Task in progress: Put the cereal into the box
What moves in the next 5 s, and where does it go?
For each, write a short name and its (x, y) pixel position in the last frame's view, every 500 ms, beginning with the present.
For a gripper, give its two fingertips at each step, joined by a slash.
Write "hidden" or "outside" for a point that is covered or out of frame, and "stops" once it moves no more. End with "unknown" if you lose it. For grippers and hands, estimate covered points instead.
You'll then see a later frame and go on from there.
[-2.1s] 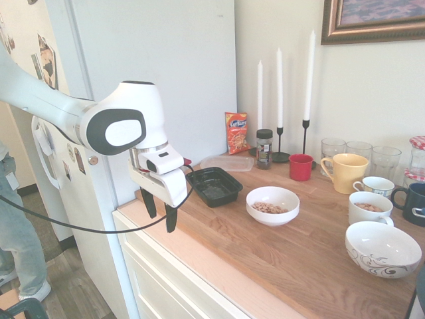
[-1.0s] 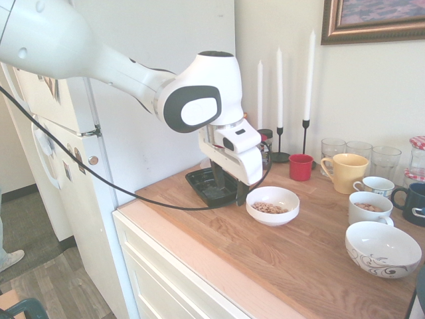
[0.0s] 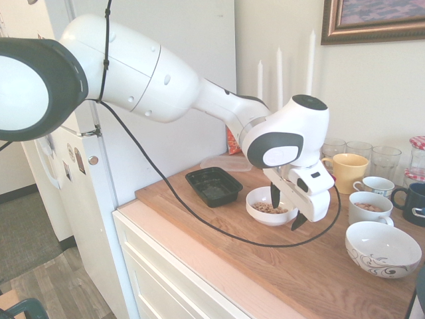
plain white bowl: (272, 205) (272, 205) (271, 205) (269, 203) (267, 202) (266, 201) (264, 200) (260, 195) (249, 184) (239, 174) (231, 166)
tan cereal pieces: (270, 209) (270, 209) (268, 208) (266, 206) (265, 205) (264, 203) (263, 202) (258, 198) (249, 188) (239, 179) (232, 172)
robot gripper: (275, 208)/(293, 230) (278, 206)/(294, 229) (280, 207)/(292, 226) (280, 209)/(288, 223) (279, 209)/(285, 219) (278, 206)/(284, 216) (277, 202)/(283, 213) (272, 195)/(278, 205) (260, 182)/(266, 191) (248, 169)/(254, 176) (238, 159)/(245, 164)

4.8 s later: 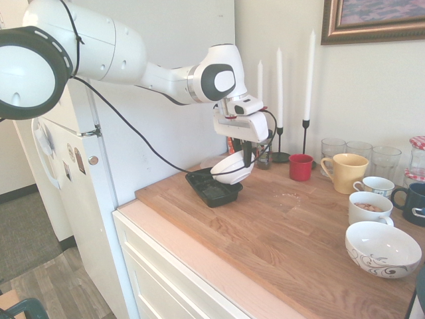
plain white bowl: (233, 167) (228, 165) (227, 160) (222, 161) (224, 166) (221, 166) (222, 169) (226, 169) (230, 164) (232, 163) (234, 165)
tan cereal pieces: (233, 173) (230, 170) (228, 167) (219, 171) (219, 180) (216, 186) (216, 189) (218, 189) stops
robot gripper: (241, 161)/(247, 167) (234, 156)/(242, 159) (232, 148)/(240, 151) (225, 149)/(233, 150) (226, 151)/(234, 151) (222, 150)/(230, 149) (222, 153)/(230, 151) (226, 153)/(234, 150) (228, 148)/(237, 144) (229, 147)/(238, 142) (234, 150)/(243, 149)

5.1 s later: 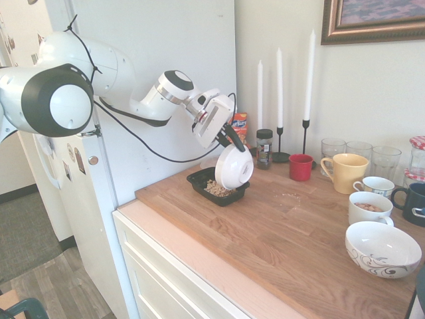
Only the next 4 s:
plain white bowl: (234, 166) (242, 168) (256, 162) (276, 183) (283, 193) (291, 202) (298, 205) stops
robot gripper: (236, 151)/(244, 151) (249, 158)/(257, 162) (266, 156)/(272, 161) (288, 178)/(294, 187) (295, 194)/(300, 203) (304, 206)/(307, 217) (312, 212)/(317, 224) (308, 202)/(325, 221) (283, 181)/(307, 193)

